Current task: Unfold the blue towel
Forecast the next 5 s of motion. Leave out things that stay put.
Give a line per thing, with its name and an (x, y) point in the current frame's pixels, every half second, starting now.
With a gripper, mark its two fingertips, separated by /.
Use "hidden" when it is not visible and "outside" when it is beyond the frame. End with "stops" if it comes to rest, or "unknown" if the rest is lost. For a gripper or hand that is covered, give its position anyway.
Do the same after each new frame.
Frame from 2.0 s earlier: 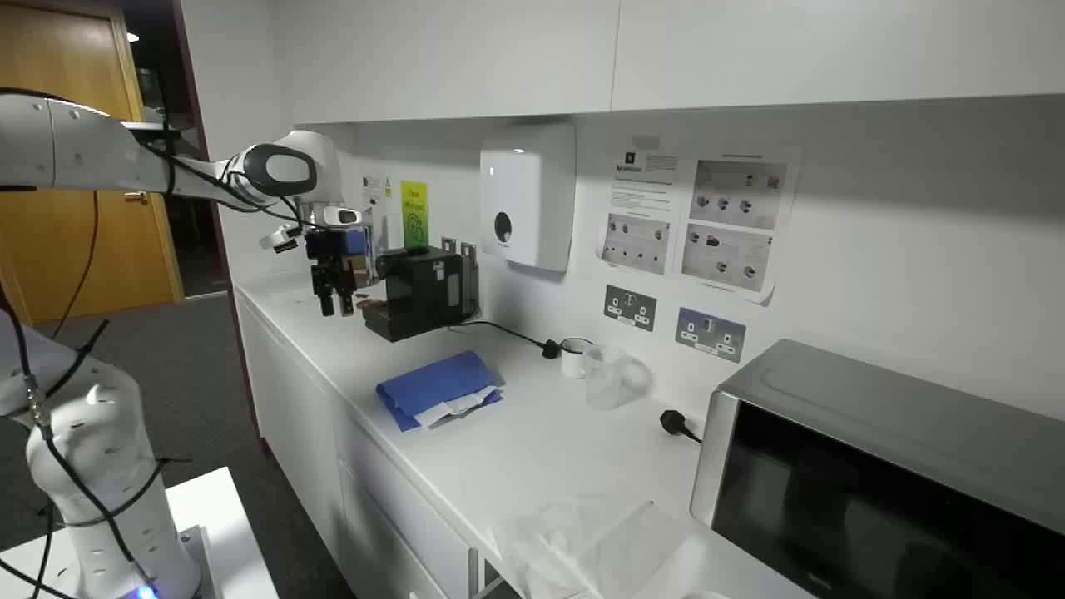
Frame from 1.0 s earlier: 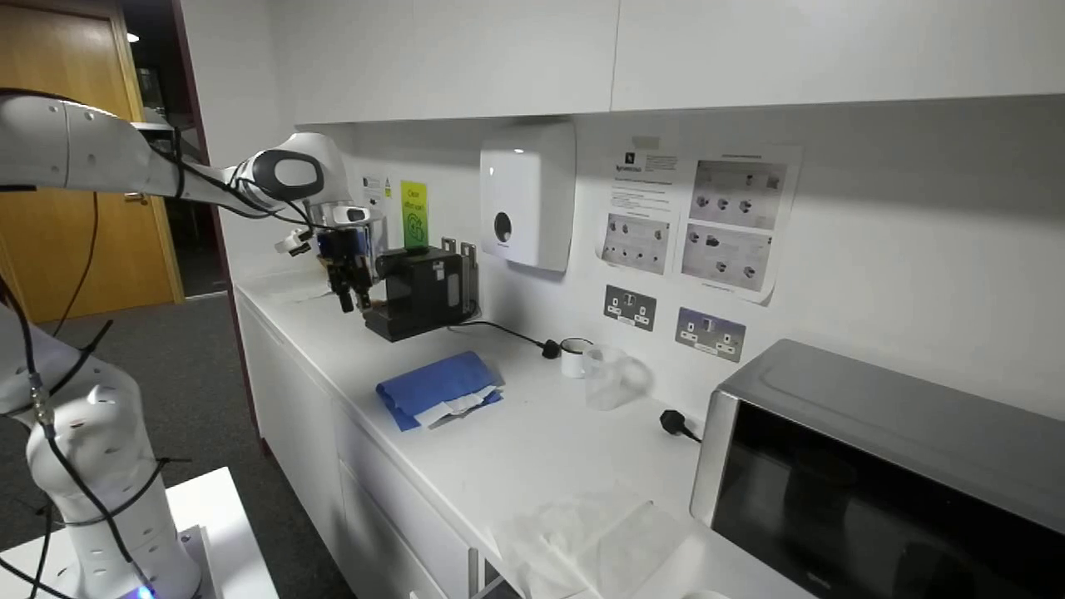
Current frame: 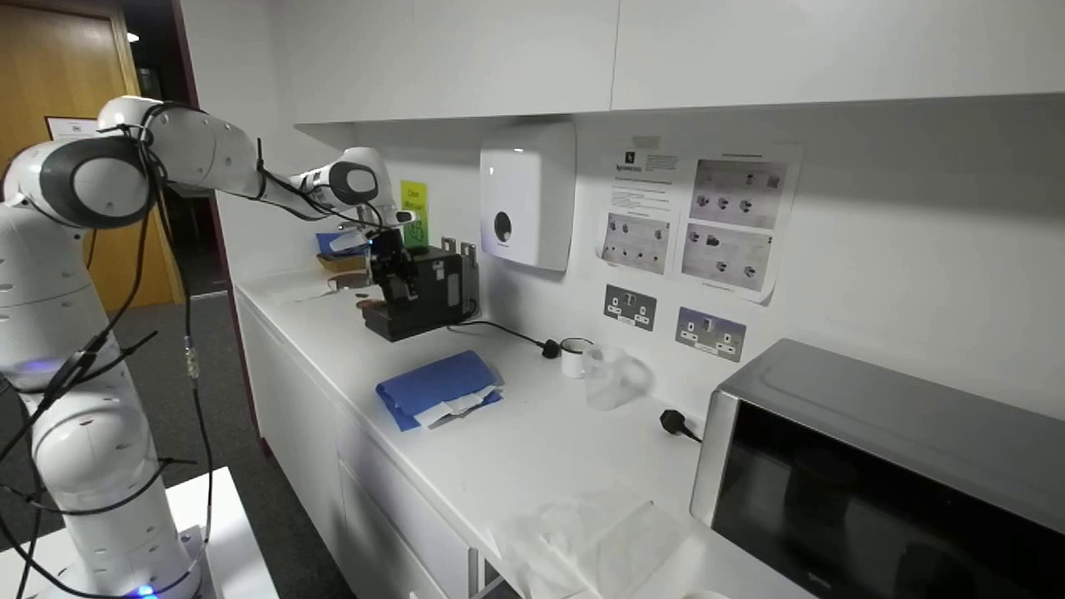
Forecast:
gripper: (413, 299)/(392, 302) (428, 322)/(407, 322) (417, 345)/(401, 336) (408, 376)/(401, 356) (410, 384)/(406, 362) (410, 383)/(405, 361) (409, 388)/(403, 367) (409, 404)/(406, 381) (404, 411)/(405, 384) (397, 413)/(400, 384) (387, 421)/(393, 392)

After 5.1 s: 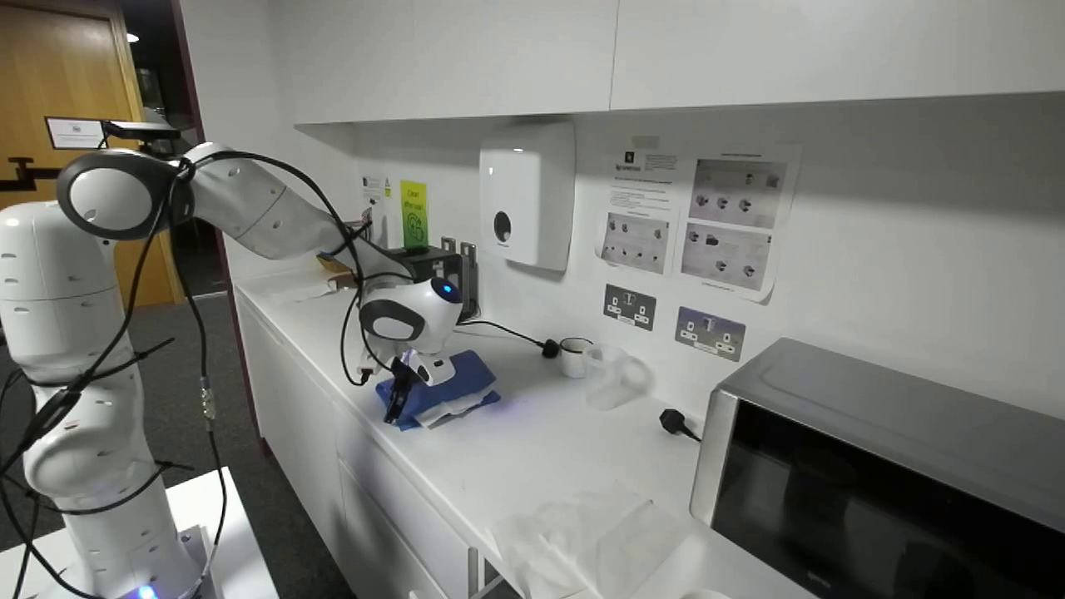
gripper: (388, 423)/(395, 394) (397, 424)/(403, 395) (403, 422)/(407, 394) (405, 423)/(407, 399) (406, 418)/(406, 410) (406, 415)/(406, 415) (408, 412)/(408, 412) (411, 383)/(411, 383) (401, 356)/(401, 356) (385, 345)/(385, 345) (383, 338)/(383, 338)

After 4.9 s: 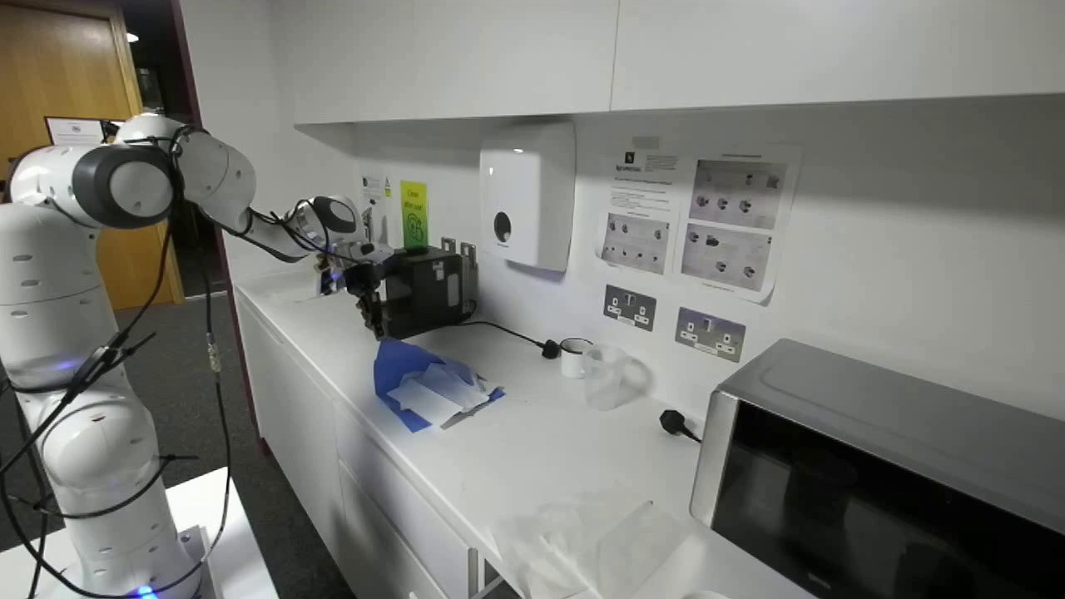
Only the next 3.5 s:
blue towel: (431, 383) (428, 377) (426, 371) (422, 366) (414, 361) (414, 367) (414, 373) (413, 378)
gripper: (383, 339)/(383, 340) (381, 330)/(381, 330) (370, 326)/(370, 326) (364, 321)/(364, 321) (356, 321)/(356, 321) (358, 323)/(357, 323) (358, 325)/(358, 325) (356, 328)/(351, 332)

